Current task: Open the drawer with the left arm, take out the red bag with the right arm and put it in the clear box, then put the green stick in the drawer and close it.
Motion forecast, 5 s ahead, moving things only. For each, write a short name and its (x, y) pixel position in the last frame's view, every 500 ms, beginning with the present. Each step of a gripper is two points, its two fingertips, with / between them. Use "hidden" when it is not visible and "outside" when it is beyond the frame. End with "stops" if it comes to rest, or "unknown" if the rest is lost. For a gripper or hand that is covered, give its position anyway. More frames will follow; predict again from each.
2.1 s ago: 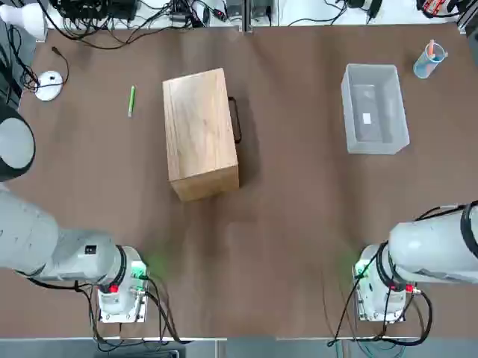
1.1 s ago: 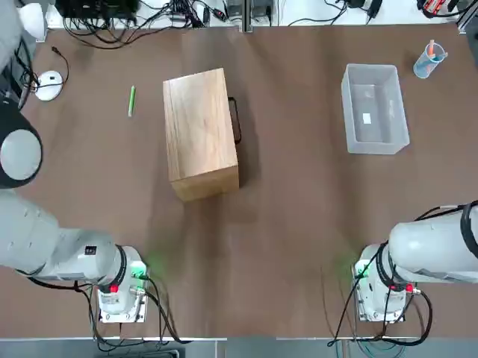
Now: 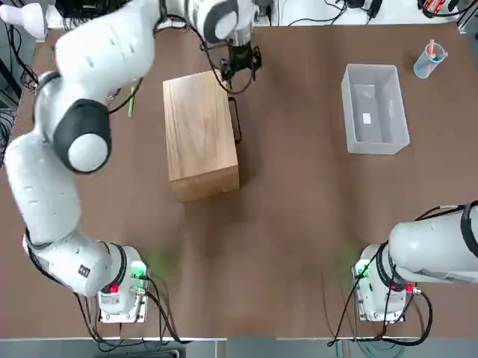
wooden drawer with black handle: (207, 127) (207, 127) (207, 127) (207, 127) (212, 126) (224, 124) (233, 122) (240, 120) (245, 118) (242, 120) (239, 121)
small red bag: hidden hidden hidden hidden hidden (234, 124) (242, 123) (247, 121) (251, 120) (249, 121) (246, 121)
left gripper: (230, 87)/(254, 81) (235, 103)/(258, 99) (235, 115)/(257, 112) (236, 124)/(255, 123) (242, 124)/(253, 123) (254, 123)/(258, 123) (264, 121)/(268, 120) (270, 116)/(275, 115) (272, 111)/(284, 106) (264, 100)/(285, 92) (248, 81)/(271, 73)

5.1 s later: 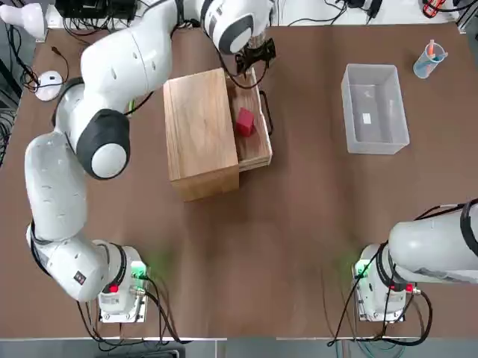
green stick: (131, 101) (131, 101) (131, 101) (131, 101) (131, 101) (131, 101) (131, 100) (126, 87) (122, 62) (134, 47) (160, 42)
left gripper: (245, 78)/(268, 69) (204, 66)/(228, 59) (162, 72)/(184, 67) (131, 89)/(151, 87) (122, 98)/(140, 97) (123, 103)/(139, 101) (126, 102)/(135, 101) (124, 88)/(129, 88) (120, 62)/(124, 61) (132, 46)/(137, 46) (157, 41)/(163, 40)
right gripper: outside outside outside (364, 24)/(390, 28) (340, 40)/(362, 47) (298, 67)/(316, 79) (266, 90)/(275, 107) (250, 102)/(250, 121) (248, 100)/(245, 119) (247, 104)/(243, 123) (247, 113)/(242, 131)

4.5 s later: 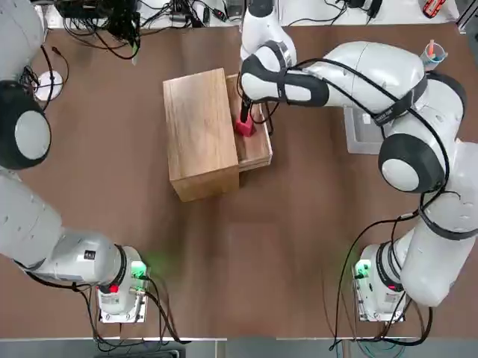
small red bag: (245, 122) (246, 122) (247, 121) (250, 120) (252, 119) (280, 87) (333, 66) (372, 71) (370, 84) (363, 95) (361, 102)
green stick: (134, 47) (160, 42) (178, 44) (191, 49) (205, 54) (219, 64) (242, 92) (250, 113) (253, 114) stops
left gripper: (132, 46)/(137, 46) (157, 41)/(163, 40) (175, 42)/(181, 41) (188, 48)/(194, 46) (202, 54)/(208, 52) (216, 64)/(222, 62) (237, 88)/(245, 86) (235, 95)/(252, 91) (203, 70)/(227, 66) (169, 48)/(195, 46) outside
right gripper: (247, 104)/(243, 123) (247, 113)/(242, 131) (248, 117)/(243, 132) (250, 117)/(246, 129) (252, 117)/(249, 126) (281, 85)/(280, 95) (331, 63)/(339, 72) (367, 67)/(379, 73) (366, 76)/(381, 79) (356, 76)/(375, 79) (321, 77)/(338, 83)

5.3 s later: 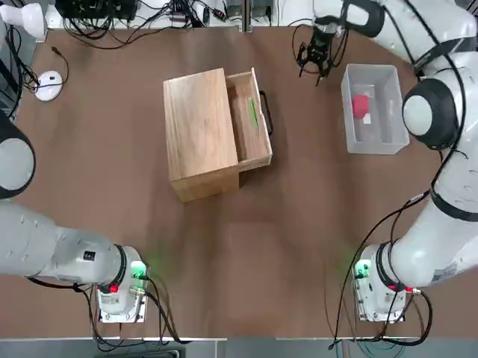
wooden drawer with black handle: (238, 121) (238, 121) (238, 121) (236, 121) (227, 122) (216, 124) (208, 125) stops
right gripper: (300, 77)/(316, 86) (290, 101)/(294, 105) (282, 107)/(284, 110) (269, 116)/(270, 120) (257, 122)/(258, 126) (246, 128)/(247, 132) (237, 132)/(238, 136) (237, 132)/(238, 136) (236, 133)/(237, 138) (235, 133)/(236, 138) (240, 132)/(240, 136)

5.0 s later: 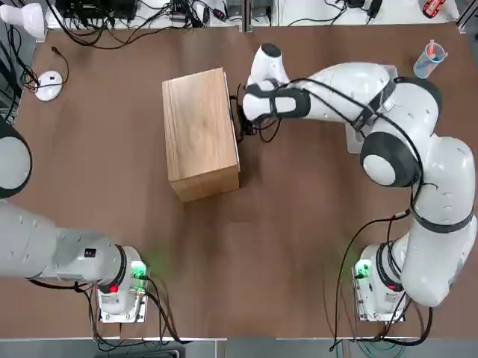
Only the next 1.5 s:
right gripper: (240, 132)/(240, 136) (269, 103)/(271, 107) (315, 72)/(322, 76) (350, 42)/(369, 48)

